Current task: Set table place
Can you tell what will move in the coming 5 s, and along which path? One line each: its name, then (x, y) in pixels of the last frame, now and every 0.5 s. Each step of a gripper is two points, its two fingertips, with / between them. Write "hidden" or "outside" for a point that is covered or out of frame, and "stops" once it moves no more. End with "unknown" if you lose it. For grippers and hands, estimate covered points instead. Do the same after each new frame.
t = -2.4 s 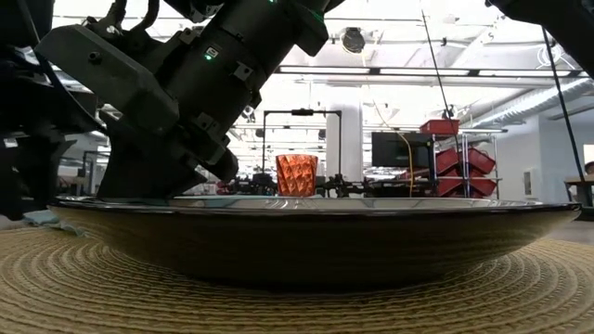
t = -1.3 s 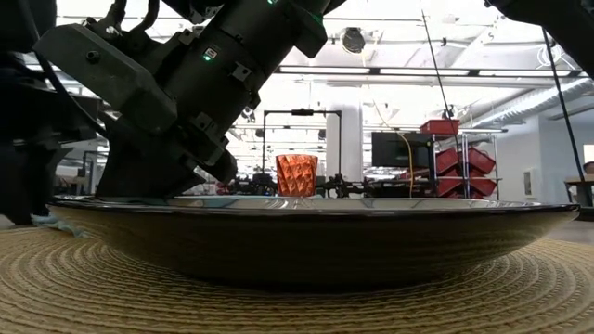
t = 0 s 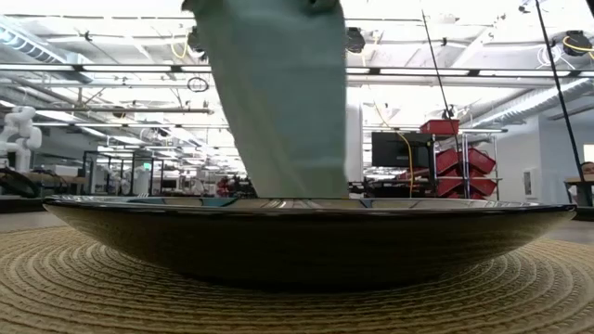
light teal cloth napkin: (280, 100) (312, 116) (345, 133) (384, 145) (428, 151) (473, 158) (494, 161) (499, 160) (499, 160) (504, 155) (510, 148)
dark-rimmed ceramic plate: (310, 238) (310, 238) (310, 238) (310, 238) (310, 238) (310, 238) (310, 238) (310, 238) (310, 238) (304, 208) (298, 164)
robot's left gripper: outside (224, 1)/(224, 1) outside outside (292, 61)/(292, 61) (320, 142)/(320, 142) (342, 128)/(342, 128) (369, 192)/(369, 192) (367, 189)/(365, 196) (381, 183)/(375, 194) (384, 203)/(379, 217)
robot's right gripper: (316, 8)/(316, 8) (345, 1)/(345, 1) (389, 2)/(389, 2) (412, 38)/(412, 38) (456, 32)/(456, 32) (498, 67)/(498, 67) (521, 79)/(521, 79) (526, 75)/(526, 75) (527, 74)/(527, 74) (524, 69)/(524, 69) (522, 66)/(522, 66)

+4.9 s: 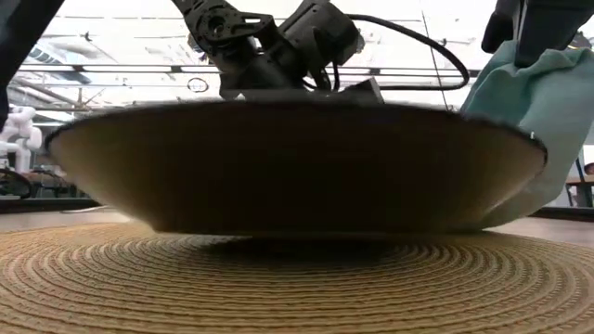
light teal cloth napkin: (510, 148) (510, 148) (505, 150) (492, 154) (474, 155) (453, 153) (432, 151) stops
dark-rimmed ceramic plate: (296, 167) (307, 154) (310, 166) (301, 218) (297, 238) stops
robot's left gripper: (383, 203)/(379, 217) (384, 203)/(378, 218) (385, 209)/(382, 214) (392, 198)/(392, 198) (345, 126)/(345, 126) (303, 71)/(303, 71) (309, 154)/(306, 160) (352, 133)/(363, 135) (370, 152)/(387, 160) (340, 171)/(353, 188) (329, 192)/(337, 205)
robot's right gripper: (522, 66)/(522, 66) (522, 66)/(522, 66) (522, 66)/(522, 66) (517, 63)/(517, 63) (481, 89)/(481, 89) (422, 49)/(422, 49) (435, 52)/(435, 52) (441, 55)/(441, 55) stops

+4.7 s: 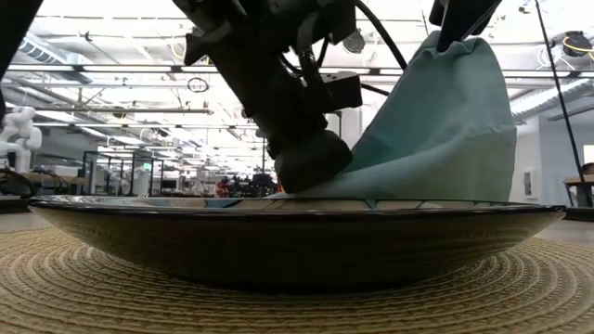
light teal cloth napkin: (432, 150) (434, 150) (381, 148) (364, 151) (355, 165) (344, 172) (340, 177) (341, 181) (345, 187) (348, 192) (346, 192)
robot's left gripper: (330, 186)/(341, 204) (338, 195)/(339, 197) (315, 104)/(315, 104) (280, 94)/(280, 94) (274, 122)/(274, 122) (267, 135)/(267, 135) (274, 153)/(274, 153) (286, 153)/(286, 153) (287, 157)/(287, 157) (281, 187)/(281, 187) (284, 183)/(284, 183)
robot's right gripper: (441, 52)/(441, 52) (441, 52)/(441, 52) (413, 56)/(413, 56) (386, 74)/(386, 74) (378, 112)/(378, 112) (373, 127)/(373, 127) (388, 157)/(388, 157) (396, 167)/(396, 167) (390, 164)/(390, 164) (390, 165)/(390, 165) (393, 170)/(393, 170)

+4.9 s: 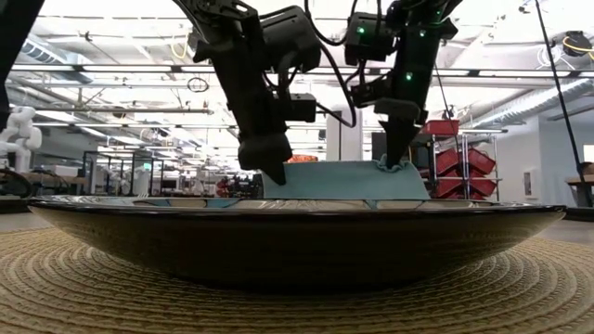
light teal cloth napkin: (346, 192) (345, 194) (336, 194) (331, 199) (329, 200) (329, 200) (329, 200) (329, 200) hidden hidden hidden
robot's left gripper: (283, 183)/(283, 183) (282, 183)/(282, 183) (280, 178)/(280, 178) (278, 183)/(278, 183) (283, 186)/(283, 186) (283, 186)/(283, 186) (284, 185)/(284, 185) (286, 190)/(287, 191) (269, 162)/(271, 167) (261, 154)/(263, 159) (261, 154)/(263, 159)
robot's right gripper: (392, 168)/(392, 168) (388, 171)/(389, 171) (390, 172)/(392, 169) (389, 172)/(395, 168) (378, 170)/(383, 170) (393, 187)/(396, 184) (422, 184)/(427, 186) (417, 202)/(422, 205) (425, 205)/(430, 207) (434, 208)/(446, 211) (436, 208)/(450, 212)

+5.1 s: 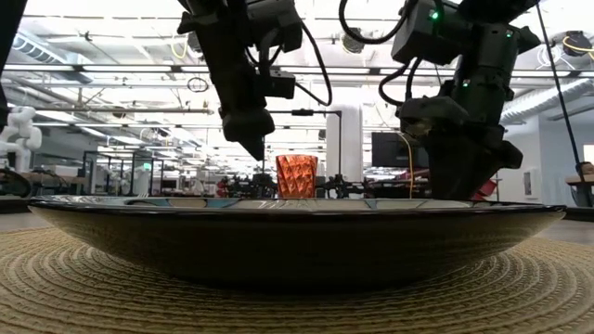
robot's left gripper: (259, 155)/(260, 160) (259, 155)/(260, 160) (272, 149)/(271, 154) (286, 178)/(285, 183) (279, 194)/(276, 201) (274, 212)/(271, 220) (273, 217)/(270, 225) (274, 216)/(271, 224) (273, 216)/(271, 224) (277, 218)/(277, 219) (279, 200)/(279, 200)
robot's right gripper: (438, 208)/(451, 212) (443, 207)/(452, 211) (450, 197)/(441, 196) (447, 196)/(437, 194) (441, 194)/(431, 193) (440, 194)/(431, 192) (445, 196)/(434, 194) (449, 219)/(438, 216) (442, 220)/(432, 216) (438, 219)/(438, 218) (441, 217)/(441, 217)

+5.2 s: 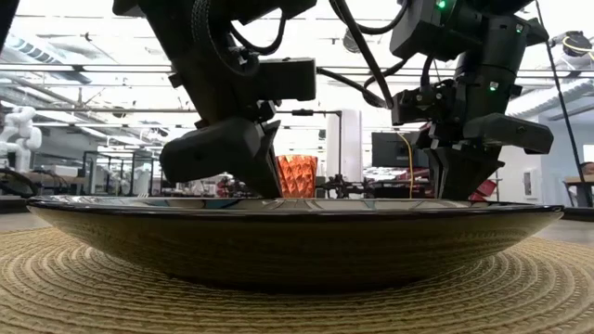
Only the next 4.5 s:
light teal cloth napkin: hidden hidden hidden hidden hidden hidden hidden (353, 202) (351, 186) (348, 158)
robot's left gripper: (279, 199)/(279, 199) (280, 204)/(278, 211) (270, 207)/(268, 216) (267, 216)/(265, 225) (269, 213)/(265, 223) (270, 217)/(267, 227) (271, 221)/(271, 221) (279, 196)/(279, 196) (271, 150)/(271, 150) (273, 84)/(273, 84)
robot's right gripper: (440, 216)/(440, 216) (440, 216)/(440, 216) (439, 216)/(439, 216) (439, 216)/(439, 216) (439, 216)/(439, 216) (440, 216)/(440, 216) (439, 216)/(439, 216) (437, 206)/(437, 206) (424, 127)/(424, 127) (415, 88)/(415, 88)

